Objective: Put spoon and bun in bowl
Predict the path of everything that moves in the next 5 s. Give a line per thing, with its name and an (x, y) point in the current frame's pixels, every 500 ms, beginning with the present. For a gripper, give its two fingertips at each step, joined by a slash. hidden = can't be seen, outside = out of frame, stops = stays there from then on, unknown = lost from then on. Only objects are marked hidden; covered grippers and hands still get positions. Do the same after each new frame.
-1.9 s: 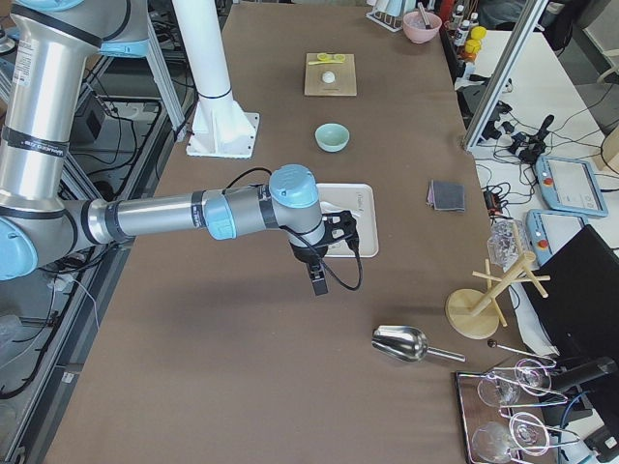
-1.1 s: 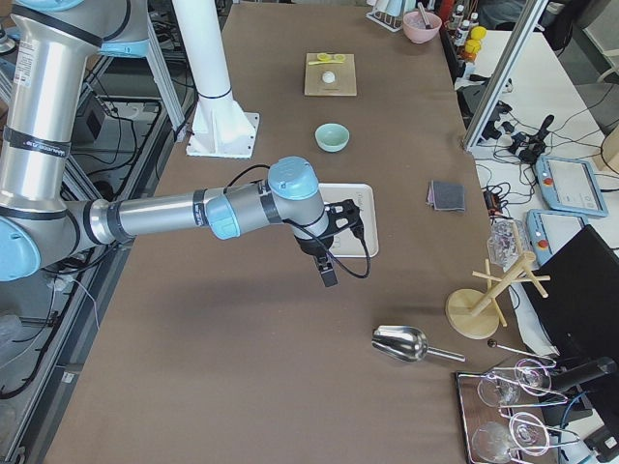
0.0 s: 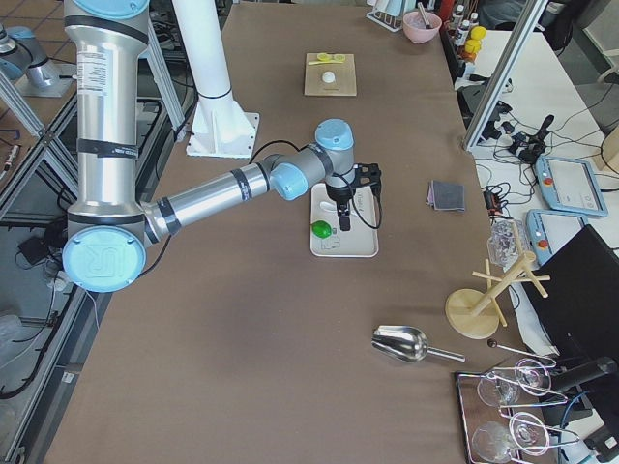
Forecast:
white spoon: (339, 210) (339, 210) (339, 210) (339, 210) (339, 205) (342, 182) (346, 158) (343, 149) (339, 144) hidden hidden
right gripper: (345, 231)/(345, 225) (347, 222)/(347, 216) (347, 218)/(347, 212) (345, 218)/(344, 211) (344, 213)/(343, 205) (348, 190)/(349, 184) (352, 167)/(354, 162) (347, 155)/(352, 149) (340, 146)/(348, 140) (345, 158)/(354, 153) (360, 185)/(366, 180)

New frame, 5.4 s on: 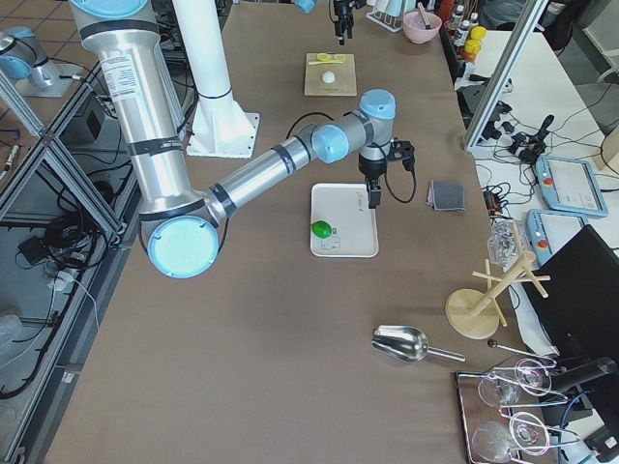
white bun: (329, 77) (329, 77) (329, 78) (329, 84) (328, 106) (327, 127) (327, 137) stops
right gripper: (372, 208)/(376, 204) (369, 240)/(374, 237) (367, 260)/(372, 257) (366, 260)/(372, 257) (365, 260)/(371, 258) (364, 261)/(370, 258) (359, 268)/(364, 265) (350, 279)/(355, 276) (342, 290)/(345, 287) (334, 302)/(336, 299) (327, 314)/(328, 310)
left gripper: (341, 44)/(350, 38) (329, 65)/(339, 58) (322, 79)/(331, 72) (325, 86)/(330, 79) (325, 102)/(331, 97) (324, 119)/(331, 114) (332, 107)/(340, 103) (345, 75)/(354, 69) (358, 43)/(368, 36) outside outside

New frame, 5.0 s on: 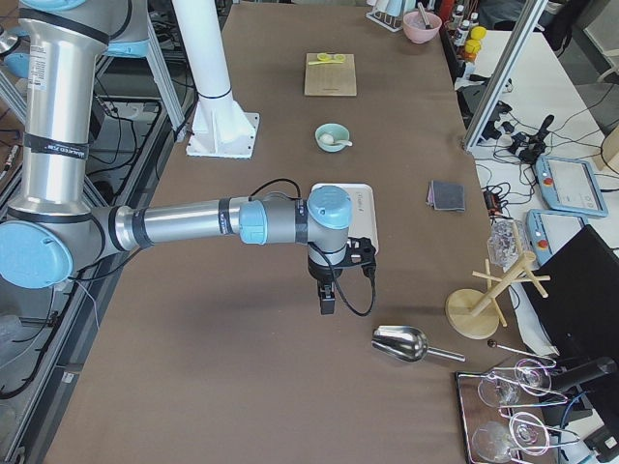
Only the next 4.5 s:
right gripper: (327, 314)/(328, 310) (326, 314)/(327, 310) (324, 318)/(324, 314) (321, 322)/(321, 318) stops

